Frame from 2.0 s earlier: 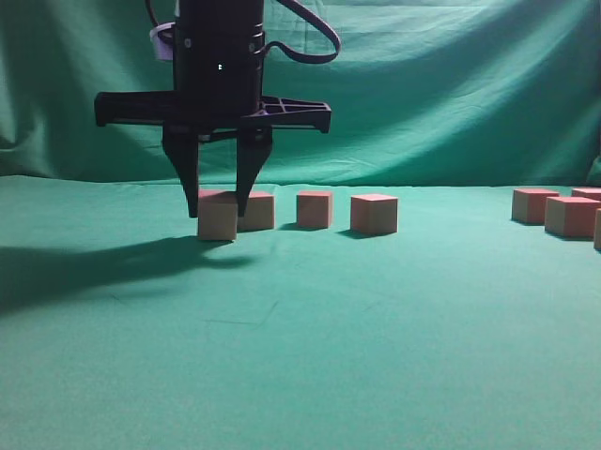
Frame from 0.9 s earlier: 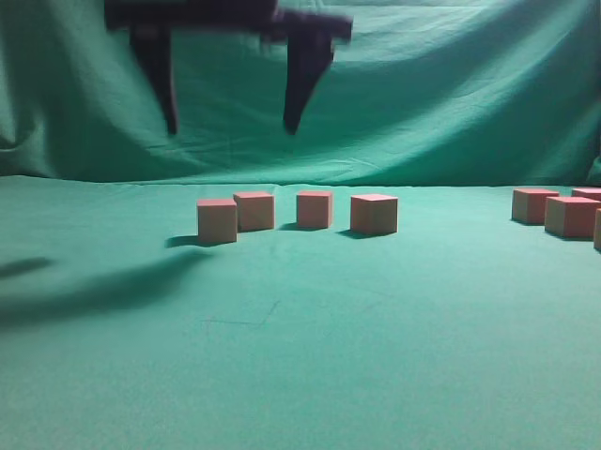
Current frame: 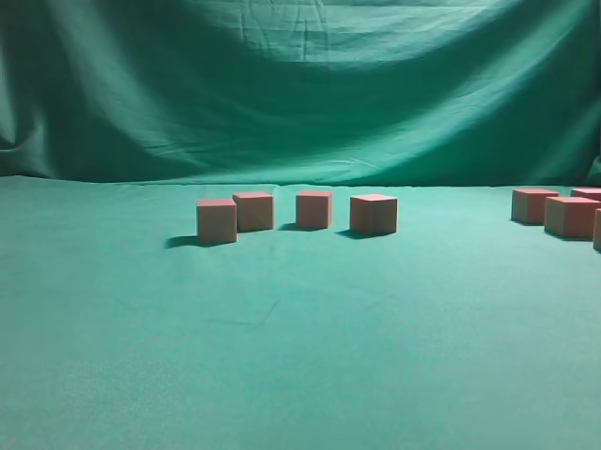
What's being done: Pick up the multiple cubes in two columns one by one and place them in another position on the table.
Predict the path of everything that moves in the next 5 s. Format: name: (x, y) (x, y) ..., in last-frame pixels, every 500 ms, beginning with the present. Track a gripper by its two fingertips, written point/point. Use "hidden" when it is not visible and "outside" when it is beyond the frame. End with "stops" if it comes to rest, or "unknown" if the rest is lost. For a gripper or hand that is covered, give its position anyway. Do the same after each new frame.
pink cube: (599, 230) (599, 230) (599, 230) (598, 230) (598, 231) (597, 232) (592, 131) (523, 57) (337, 115) (267, 174) (241, 212)
black robot gripper: outside outside outside outside outside (594, 256)/(599, 241) (590, 144)/(599, 141) (506, 54)/(561, 69) (315, 119)/(376, 135) (245, 188)/(299, 188) (221, 230)/(272, 223)

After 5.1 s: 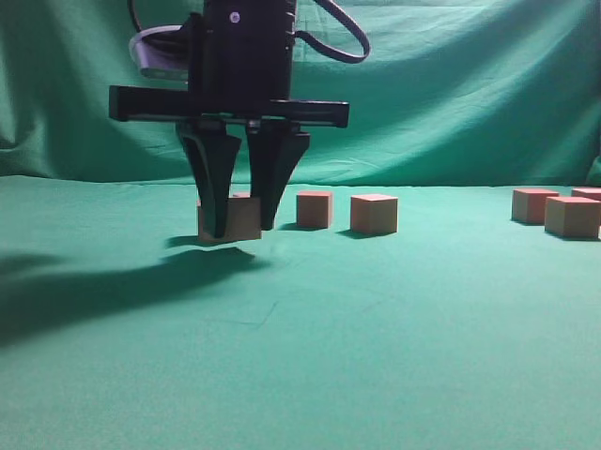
pink cube: (236, 219) (238, 226) (237, 232) stops
black robot gripper: (216, 237)/(267, 230) (221, 244)/(269, 235) (221, 244)/(269, 233) (214, 193)/(287, 183) (207, 142)/(304, 133) outside outside outside outside outside outside

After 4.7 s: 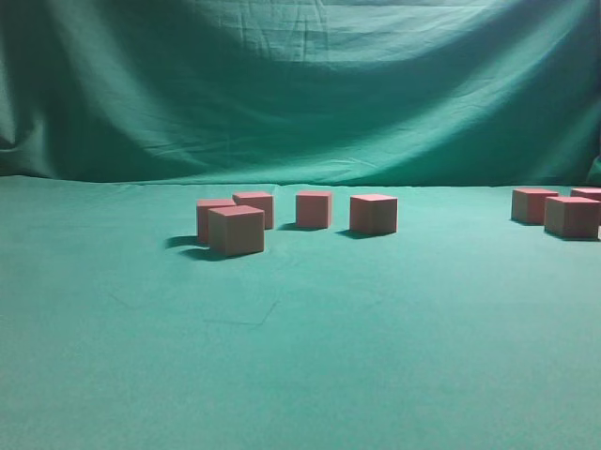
pink cube: hidden hidden (486, 56) (391, 121) (295, 187) (292, 224) (292, 233) stops
black robot gripper: outside outside (456, 71)/(522, 71) (369, 139)/(417, 131) (281, 207)/(313, 190) (276, 246)/(310, 222) (277, 254)/(310, 229) (256, 273)/(323, 232) outside outside outside

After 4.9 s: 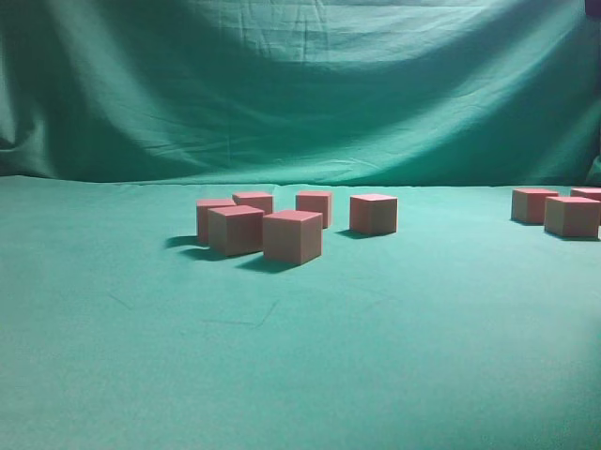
pink cube: (572, 217) (572, 217) (572, 217) (572, 217) (568, 216) (552, 195) (505, 92) (448, 88) (384, 151) (350, 202) (360, 227)
black robot gripper: outside outside (535, 192)/(599, 186) (526, 202)/(598, 194) (526, 219)/(593, 209) (527, 212)/(579, 203) (476, 111)/(532, 100) (416, 110)/(475, 99) (350, 174)/(411, 166) (315, 226)/(376, 216) (328, 250)/(387, 237)

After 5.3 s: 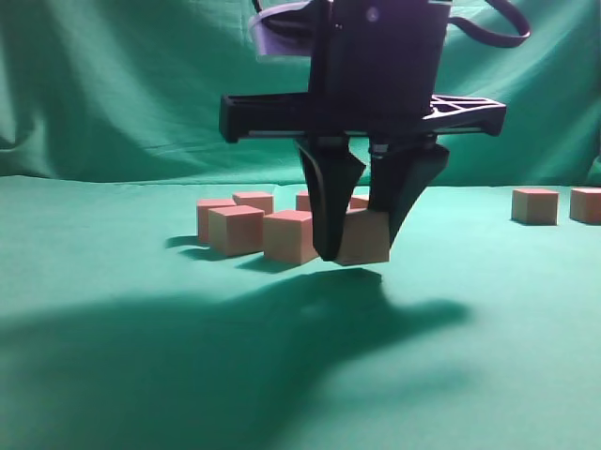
pink cube: (359, 237) (357, 247) stops
black robot gripper: (328, 260)/(385, 247) (304, 273)/(403, 256) (331, 160)/(444, 145) outside outside outside (598, 209)/(599, 202) outside outside outside outside

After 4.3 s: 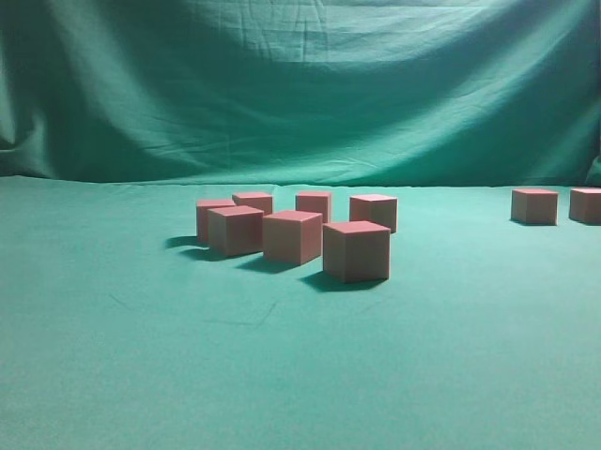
pink cube: hidden hidden hidden hidden (418, 34) (348, 116) (379, 193) (358, 234) (354, 258) (357, 268) (357, 272)
black robot gripper: outside outside outside outside (385, 37)/(452, 80) (315, 138)/(387, 155) (353, 228)/(418, 217) (338, 271)/(396, 251) (335, 295)/(391, 271) (333, 308)/(400, 273) (327, 264)/(417, 223)

